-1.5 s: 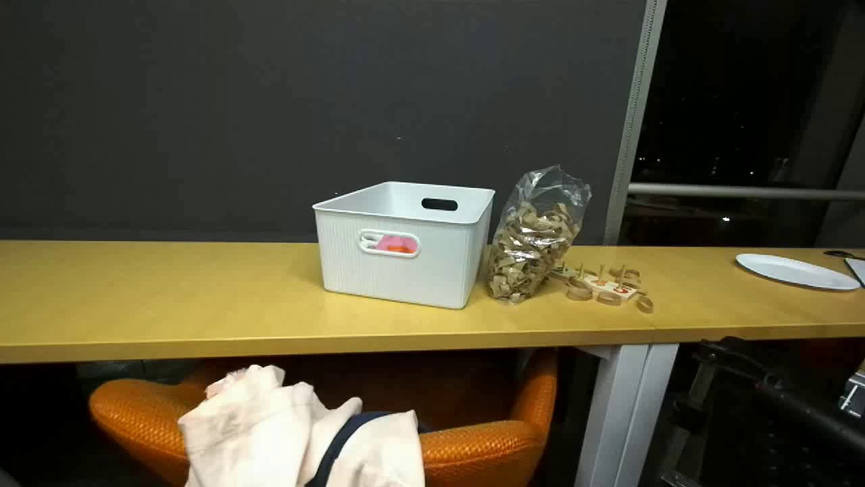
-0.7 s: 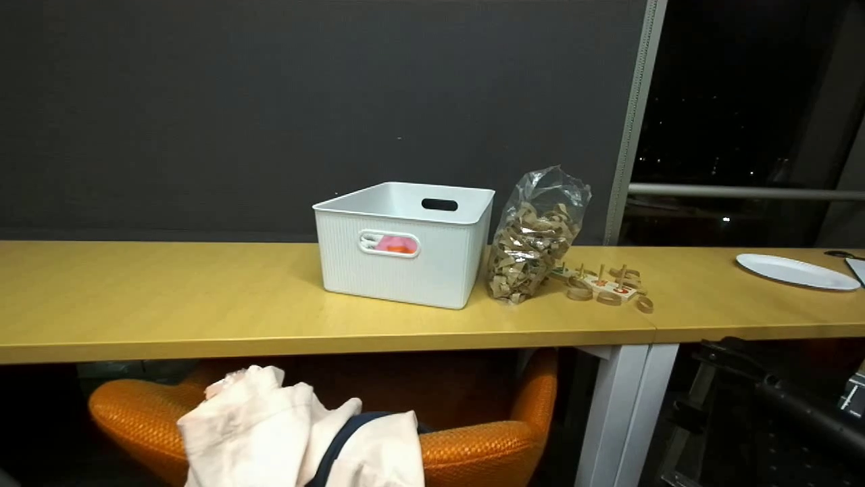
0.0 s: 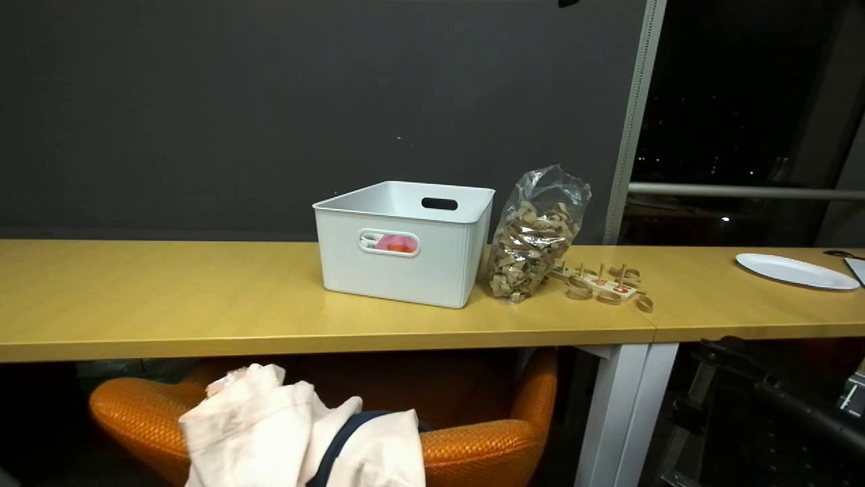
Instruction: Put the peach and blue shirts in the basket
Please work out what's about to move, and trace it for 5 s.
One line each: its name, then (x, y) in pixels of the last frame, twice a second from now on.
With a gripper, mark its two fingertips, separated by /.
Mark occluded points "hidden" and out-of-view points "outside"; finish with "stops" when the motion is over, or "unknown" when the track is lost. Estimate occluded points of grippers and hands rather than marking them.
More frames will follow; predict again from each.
gripper: (568, 6)/(569, 4) (503, 22)/(485, 6) (486, 26)/(466, 6) (419, 106)/(394, 100) (331, 224)/(291, 244) (320, 296)/(280, 326) (241, 350)/(168, 382) (230, 365)/(115, 375) (297, 371)/(183, 377) (321, 434)/(206, 448) (304, 446)/(223, 454)

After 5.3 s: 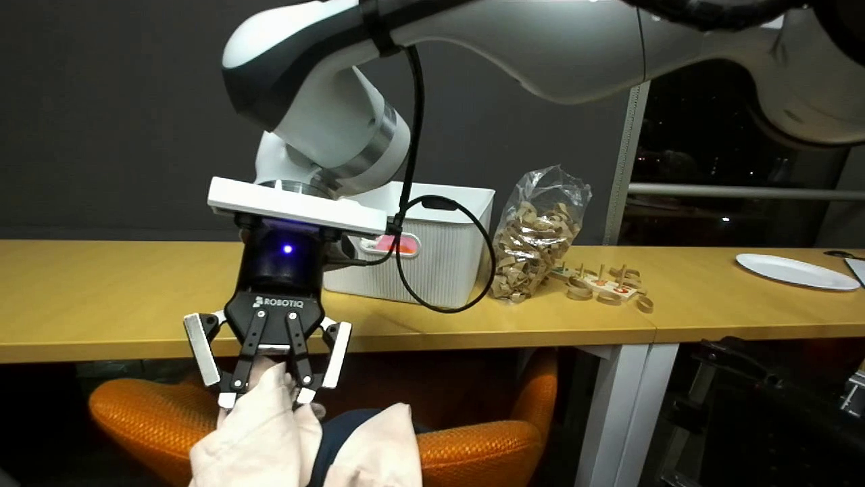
peach shirt: (291, 442) (255, 409) (220, 376) (215, 340) (274, 286) (373, 246) (442, 203) (476, 178) (479, 176) (475, 193) (471, 215)
dark blue shirt: (327, 446) (295, 427) (262, 407) (248, 375) (260, 363) (376, 319) (450, 285) (482, 264) (484, 257) (487, 269) (492, 290)
gripper: (279, 446)/(234, 450) (244, 396)/(229, 396) (271, 278)/(260, 275) (295, 190)/(286, 185) (342, 133)/(335, 129) (420, 104)/(414, 100) (486, 49)/(480, 45) (501, 38)/(495, 36) (477, 52)/(471, 51) (473, 88)/(468, 86) (457, 150)/(452, 149)

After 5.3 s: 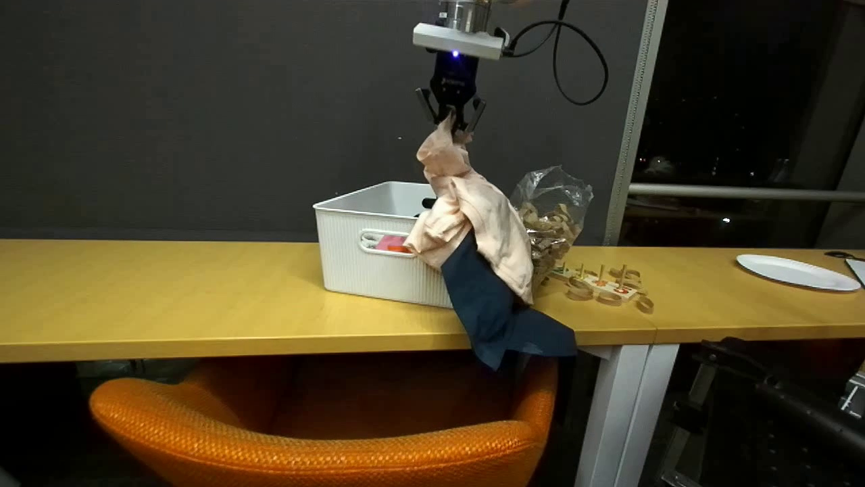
peach shirt: (469, 216) (467, 220) (465, 230) (460, 236) stops
gripper: (446, 149)/(440, 148) (443, 161)/(438, 160) (456, 185)/(432, 185) (451, 174)/(400, 173) (439, 202)/(384, 204) (422, 195)/(366, 197) (417, 199)/(359, 200) (427, 186)/(371, 191) (476, 204)/(427, 213) (489, 211)/(446, 219) (524, 238)/(510, 240)

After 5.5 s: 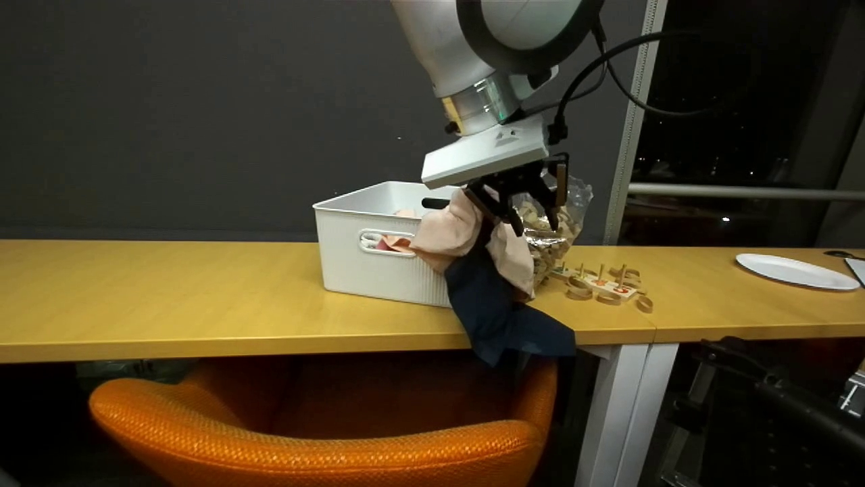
peach shirt: (462, 239) (462, 239) (462, 240) (462, 240) (462, 241) (461, 240) (457, 230) (461, 198) (463, 172) (446, 184) (429, 196)
dark blue shirt: (496, 302) (496, 303) (496, 303) (496, 303) (496, 303) (496, 303) (488, 295) (486, 266) (484, 242) (483, 251) (483, 260)
gripper: (553, 226)/(521, 232) (560, 210)/(503, 226) (520, 215)/(463, 232) (520, 225)/(467, 241) (505, 233)/(468, 244) (485, 240)/(478, 242) (473, 220)/(468, 221) (476, 136)/(471, 137) (497, 86)/(493, 87) (487, 75)/(483, 76) (433, 138)/(429, 138)

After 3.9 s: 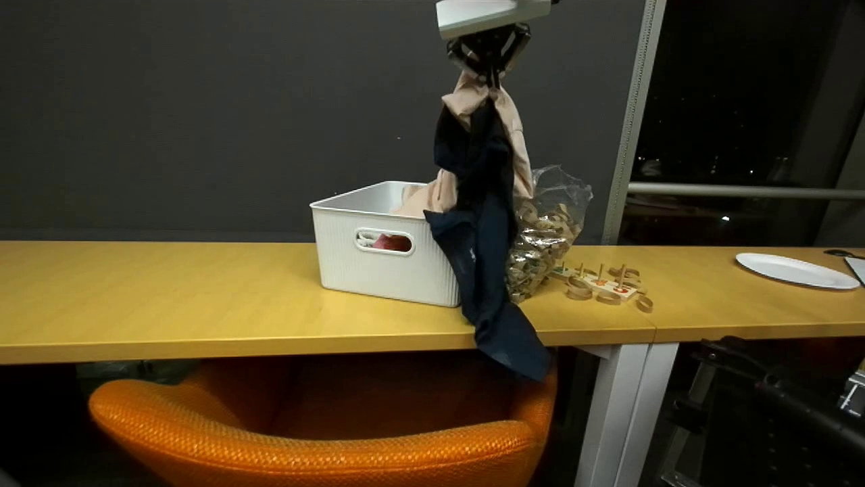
peach shirt: (465, 170) (448, 183) (431, 195) (417, 207) (412, 220) (409, 226) stops
dark blue shirt: (484, 241) (483, 250) (483, 259) (483, 267) stops
gripper: (496, 90)/(492, 91) (491, 72)/(487, 73) (443, 132)/(439, 133) (395, 142)/(373, 143) (439, 133)/(385, 143) (498, 167)/(433, 183) (536, 209)/(476, 222) (519, 210)/(462, 223) (483, 214)/(429, 224) (463, 219)/(409, 226) (454, 223)/(416, 228)

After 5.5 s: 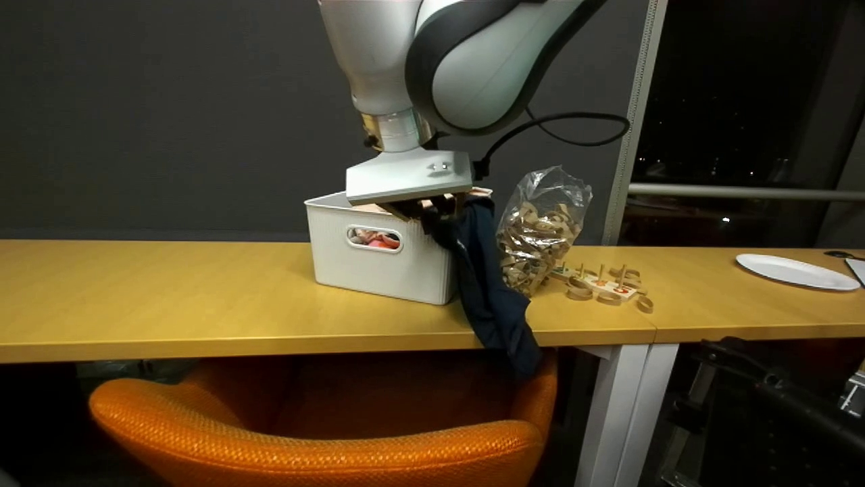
peach shirt: (403, 225) (401, 224) (396, 223) (394, 226) (392, 229) (391, 232) (389, 237) stops
dark blue shirt: (481, 273) (472, 271) (443, 238) (441, 204) (439, 170) (435, 149) (429, 168) (423, 187) (417, 195) (411, 203) (407, 208)
gripper: (431, 229)/(426, 230) (425, 210)/(421, 211) (443, 119)/(439, 119) (474, 31)/(471, 31) (475, 10)/(472, 9) (433, 9)/(430, 9) (421, 76)/(418, 75) (410, 113)/(395, 111) (424, 112)/(381, 110) (450, 124)/(396, 128) (502, 162)/(446, 165)

